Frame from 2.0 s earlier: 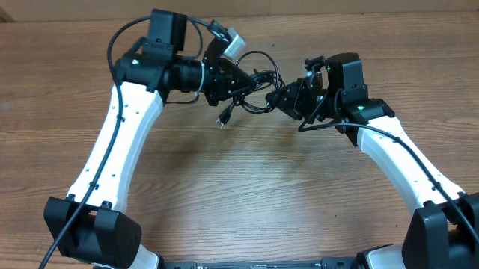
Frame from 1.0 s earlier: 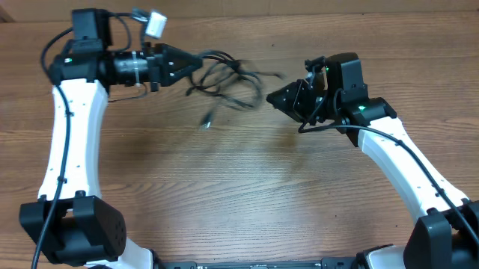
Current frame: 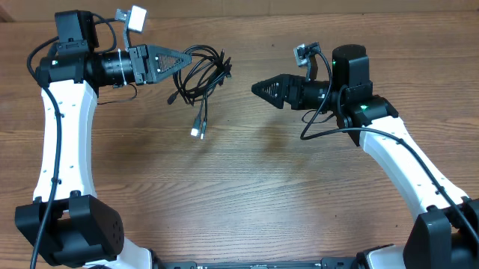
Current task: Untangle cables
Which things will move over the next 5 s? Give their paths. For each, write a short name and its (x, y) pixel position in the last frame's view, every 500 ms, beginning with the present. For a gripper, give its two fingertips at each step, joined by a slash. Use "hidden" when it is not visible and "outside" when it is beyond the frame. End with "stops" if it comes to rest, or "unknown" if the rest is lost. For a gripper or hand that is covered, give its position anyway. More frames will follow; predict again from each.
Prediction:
short black cable: (199, 75) (198, 82) (212, 90) (213, 91) (215, 91) (219, 93) (220, 95) (219, 97) (223, 91) (244, 78) (262, 73)
long black USB cable: (204, 81) (204, 90) (217, 99) (216, 100) (216, 100) (219, 101) (219, 103) (218, 105) (227, 100) (251, 81) (271, 72)
thin black cable: (206, 79) (205, 89) (218, 96) (218, 98) (217, 99) (220, 100) (221, 103) (220, 104) (228, 99) (254, 78) (275, 69)
robot's left gripper: (191, 59)/(191, 59) (191, 59)/(191, 59) (210, 65)/(210, 65) (212, 66)/(212, 66) (230, 73)/(231, 73) (235, 74)/(235, 74) (235, 73)/(236, 73) (231, 68)/(231, 68) stops
robot's right gripper: (255, 89)/(271, 89) (254, 91)/(268, 77) (247, 86)/(262, 68) (241, 87)/(257, 69) (234, 86)/(254, 68) (235, 80)/(254, 63) (233, 81)/(243, 68) (236, 76)/(239, 73) (248, 70)/(250, 68) (288, 57)/(290, 56) (312, 61)/(313, 61)

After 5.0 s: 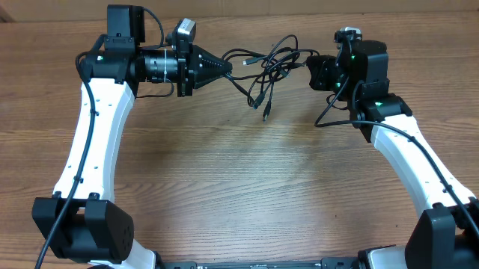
short black cable: (262, 73) (262, 75) (255, 80) (219, 95) (195, 124) (212, 137) (221, 142) (221, 142) (221, 143) (221, 141) (233, 120)
long black USB cable: (271, 72) (275, 76) (270, 80) (230, 95) (201, 125) (217, 139) (228, 143) (228, 143) (228, 143) (228, 142) (238, 121)
thin black cable: (275, 69) (281, 73) (279, 78) (238, 91) (207, 120) (226, 134) (239, 139) (239, 139) (239, 139) (239, 138) (250, 117)
robot's left gripper: (231, 68)/(231, 68) (223, 65)/(223, 65) (223, 65)/(223, 65) (215, 71)/(215, 71) (201, 95)/(201, 95) (208, 111)/(245, 110) (188, 107)/(227, 107) (190, 120)/(224, 117) (200, 129)/(218, 127) (211, 129)/(212, 129) (235, 91)/(235, 91)
robot's right gripper: (312, 61)/(313, 61) (333, 74)/(335, 75) (343, 78)/(351, 80) (298, 81)/(324, 87) (287, 86)/(311, 90) (286, 86)/(311, 90) (286, 86)/(311, 91) (286, 88)/(311, 92) (286, 89)/(311, 94) (286, 90)/(311, 96) (280, 97)/(301, 98)

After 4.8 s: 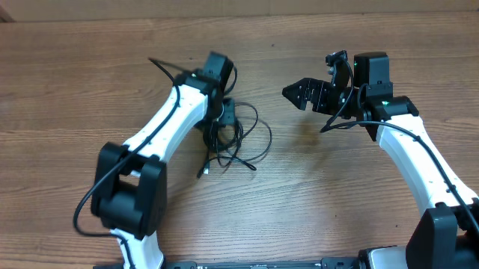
short black cable: (222, 140) (250, 90) (245, 103) (259, 121) (260, 133) (247, 142) (249, 152) stops
long black USB cable: (228, 141) (254, 91) (251, 106) (263, 126) (266, 134) (253, 144) (250, 157) stops
thin black cable: (239, 137) (266, 87) (262, 103) (273, 123) (274, 132) (261, 145) (262, 158) stops
robot's left gripper: (220, 118)/(220, 118) (242, 75)/(243, 75) (244, 84)/(244, 84) (264, 98)/(264, 98) (266, 100)/(267, 100) (247, 93)/(268, 108) (231, 89)/(263, 109) (228, 104)/(258, 120) (236, 126)/(260, 144) (238, 124)/(259, 140) (245, 131)/(255, 140)
robot's right gripper: (285, 92)/(309, 97) (276, 100)/(296, 99) (271, 102)/(289, 100) (274, 98)/(294, 96) (290, 105)/(316, 107) (298, 107)/(325, 109) (297, 107)/(324, 109) (295, 108)/(323, 109) stops

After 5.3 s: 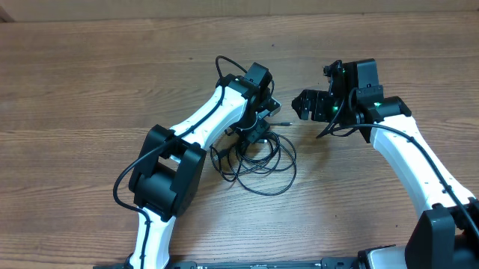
short black cable: (249, 152) (247, 152) (242, 152) (243, 108) (264, 103) (290, 111) (290, 97) (251, 103) stops
long black USB cable: (250, 157) (250, 157) (249, 157) (248, 114) (267, 110) (292, 120) (293, 114) (273, 118) stops
thin black cable: (262, 158) (262, 158) (261, 158) (257, 113) (273, 110) (295, 120) (295, 110) (276, 115) stops
robot's left gripper: (248, 133)/(252, 136) (247, 137)/(250, 140) (243, 141)/(244, 141) (236, 83)/(236, 83) (255, 87)/(256, 87) (290, 92)/(290, 92) (264, 69)/(264, 69) (248, 61)/(248, 61) (215, 89)/(247, 86) (213, 90)/(249, 92) (212, 112)/(245, 112)
robot's right gripper: (295, 104)/(323, 107) (295, 104)/(323, 107) (294, 104)/(322, 107) (287, 104)/(316, 107) (279, 98)/(304, 100) (286, 100)/(314, 103) (290, 102)/(320, 106) stops

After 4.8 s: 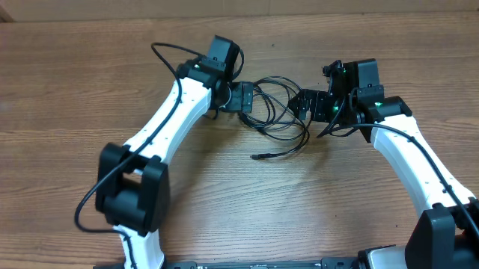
short black cable: (249, 104) (249, 104) (249, 104) (249, 104) (247, 111) (242, 121) (214, 104) (186, 88) (157, 71) (167, 59) (126, 78)
long black USB cable: (272, 117) (272, 117) (272, 117) (272, 117) (269, 124) (266, 134) (252, 136) (238, 137) (224, 139) stops
thin black cable: (276, 115) (276, 115) (276, 115) (276, 115) (274, 120) (272, 130) (259, 131) (245, 132) (232, 133) stops
robot's left gripper: (211, 103)/(245, 102) (217, 118)/(250, 118) (219, 120)/(251, 119) (219, 120)/(249, 118) (233, 124)/(235, 124) (227, 133)/(227, 133) (234, 73)/(235, 73) (212, 42)/(212, 42) (155, 7)/(156, 7) (150, 16)/(150, 16) (105, 8)/(106, 8)

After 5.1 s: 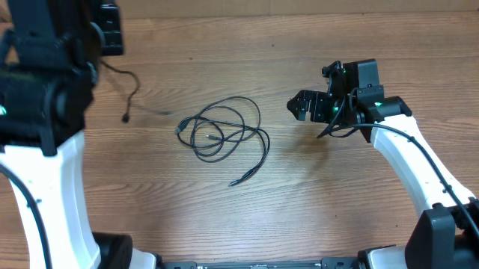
short black cable: (116, 84) (84, 101) (78, 120) (56, 134) (43, 147) (44, 132) stops
robot's left gripper: (89, 12)/(89, 12) (41, 37)/(41, 37) (22, 74)/(22, 74) outside outside outside (57, 68)/(94, 54) (169, 82)/(199, 94) (193, 112)/(217, 131) (192, 120)/(213, 137) (198, 122)/(209, 132)

